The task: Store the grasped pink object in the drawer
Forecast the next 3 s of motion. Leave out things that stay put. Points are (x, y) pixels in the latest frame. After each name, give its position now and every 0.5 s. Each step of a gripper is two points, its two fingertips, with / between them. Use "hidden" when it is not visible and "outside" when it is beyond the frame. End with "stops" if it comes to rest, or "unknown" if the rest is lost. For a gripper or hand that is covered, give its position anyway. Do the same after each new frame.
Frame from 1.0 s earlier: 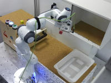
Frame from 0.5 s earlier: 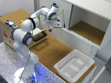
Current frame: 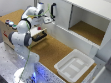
pink cube: (39, 28) (33, 28) (31, 30) (31, 30) hidden hidden (31, 32)
gripper: (41, 26)/(39, 27) (34, 26)/(32, 27) (31, 27)/(30, 29) (32, 28)/(30, 29) (33, 28)/(31, 29) (36, 24)/(31, 27) (36, 22)/(31, 25)

